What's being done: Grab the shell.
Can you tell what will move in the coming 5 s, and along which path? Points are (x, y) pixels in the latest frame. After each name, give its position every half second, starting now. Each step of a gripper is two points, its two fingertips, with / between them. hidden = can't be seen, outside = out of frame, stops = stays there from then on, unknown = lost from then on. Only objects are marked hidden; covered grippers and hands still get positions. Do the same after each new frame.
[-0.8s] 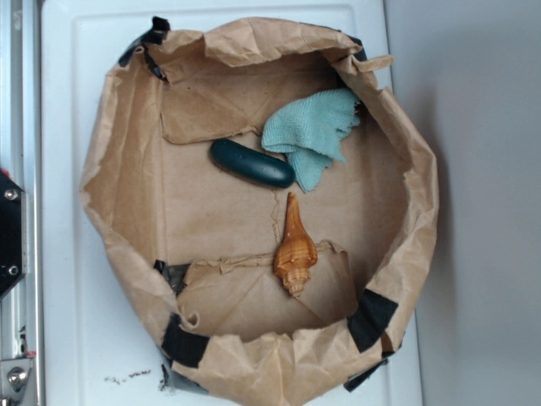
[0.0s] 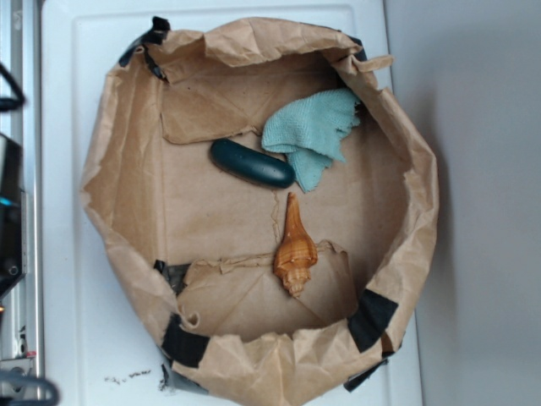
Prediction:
black robot gripper: outside (139, 283)/(144, 173) (142, 283)/(147, 171) (160, 287)/(164, 172) (169, 262)/(190, 152) (197, 253)/(205, 143) (228, 269)/(235, 159) (260, 284)/(265, 174) (292, 300)/(296, 190) (295, 279)/(322, 182) (299, 258)/(349, 173)

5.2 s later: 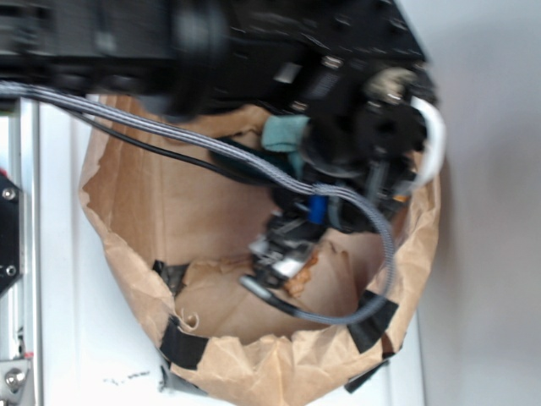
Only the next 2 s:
black robot gripper: (300, 250)/(359, 169) (263, 268)/(325, 188) (245, 280)/(307, 204) (256, 281)/(315, 216) (266, 283)/(322, 228)

